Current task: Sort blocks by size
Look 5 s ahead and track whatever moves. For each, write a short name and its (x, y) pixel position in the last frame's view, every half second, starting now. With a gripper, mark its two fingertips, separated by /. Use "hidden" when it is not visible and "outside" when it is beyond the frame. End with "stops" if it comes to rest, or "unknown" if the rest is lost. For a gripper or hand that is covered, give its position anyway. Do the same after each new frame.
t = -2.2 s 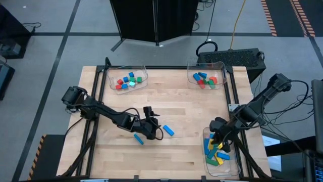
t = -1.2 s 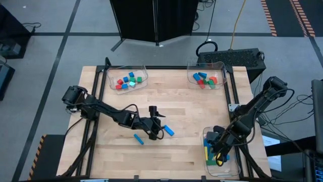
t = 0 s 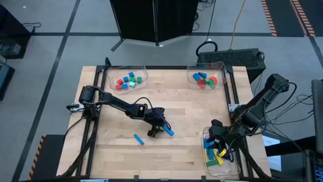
thick blue long block: (169, 130) (169, 128) (170, 126) (171, 124) (173, 122) (172, 121) (172, 122) (172, 122) (173, 122) (179, 121) (194, 122)
robot's left gripper: (166, 123)/(163, 131) (167, 126)/(164, 132) (167, 127)/(166, 130) (171, 121)/(170, 124) stops
robot's right gripper: (208, 148)/(207, 143) (207, 147)/(206, 142) (206, 146)/(205, 141) (196, 131)/(197, 127) (189, 124)/(191, 120) (182, 123)/(184, 119) (176, 123)/(178, 119) (173, 124)/(175, 120) (174, 123)/(174, 122) (180, 122)/(181, 121) (196, 122)/(197, 121)

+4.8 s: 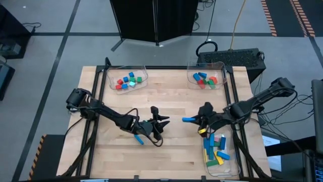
thick blue long block: (189, 119) (202, 128) (213, 141) (216, 141) (217, 141) (217, 144) (220, 149) stops
slim blue long block: (139, 139) (139, 139) (139, 139) (139, 139) (139, 139) (139, 139) (139, 139) hidden hidden hidden (147, 131)
robot's left gripper: (169, 117)/(170, 121) (170, 120)/(170, 125) (170, 119)/(170, 125) (169, 117)/(169, 124) (161, 118)/(161, 124) (153, 122)/(153, 128) (147, 125)/(145, 131) (139, 135)/(137, 141) (137, 133)/(135, 139) (140, 136)/(139, 139) (145, 128)/(145, 129)
robot's right gripper: (190, 120)/(191, 119) (205, 131)/(205, 129) (216, 142)/(215, 140) (219, 141)/(219, 140) (219, 141)/(219, 139) (217, 144)/(218, 140) (215, 146)/(216, 141) (211, 143)/(211, 137) (211, 142)/(210, 137) (209, 140)/(209, 135) (204, 135)/(205, 129)

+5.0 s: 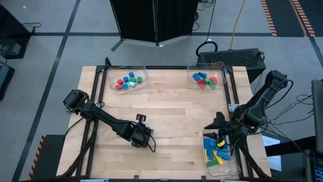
slim blue long block: (147, 131) (163, 128) (170, 126) (174, 126) (175, 126) (177, 125) (187, 120) (200, 124) (211, 135) (216, 142) (213, 146)
robot's left gripper: (145, 128)/(145, 129) (161, 126)/(161, 128) (171, 124)/(171, 126) (172, 124)/(172, 126) (174, 124)/(174, 126) (174, 124)/(174, 126) (171, 126)/(171, 128) (166, 124)/(165, 129) (158, 112)/(158, 121) (151, 111)/(153, 119) (145, 109)/(147, 117)
robot's right gripper: (204, 135)/(205, 129) (194, 136)/(195, 130) (187, 132)/(188, 126) (179, 128)/(180, 122) (177, 127)/(178, 122) (177, 126)/(178, 125) (187, 121)/(187, 120) (202, 123)/(203, 122) (213, 136)/(212, 135) (219, 141)/(218, 139) (218, 144)/(218, 140)

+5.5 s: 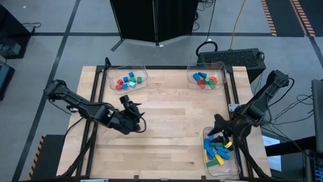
robot's left gripper: (142, 104)/(145, 112) (135, 99)/(138, 108) (133, 97)/(135, 105) (133, 99)/(135, 105) (133, 102)/(133, 103) (131, 102)/(131, 102) (131, 99)/(131, 99) (131, 100)/(131, 100) (131, 99)/(131, 99) (132, 101)/(132, 101) (129, 99)/(129, 99)
robot's right gripper: (209, 142)/(208, 137) (204, 109)/(206, 103) (209, 105)/(209, 101) (206, 102)/(206, 102) (201, 103)/(201, 103) (200, 99)/(200, 99) (202, 97)/(202, 97) (202, 96)/(202, 96) (202, 99)/(202, 99) (201, 102)/(201, 102) (202, 102)/(202, 102)

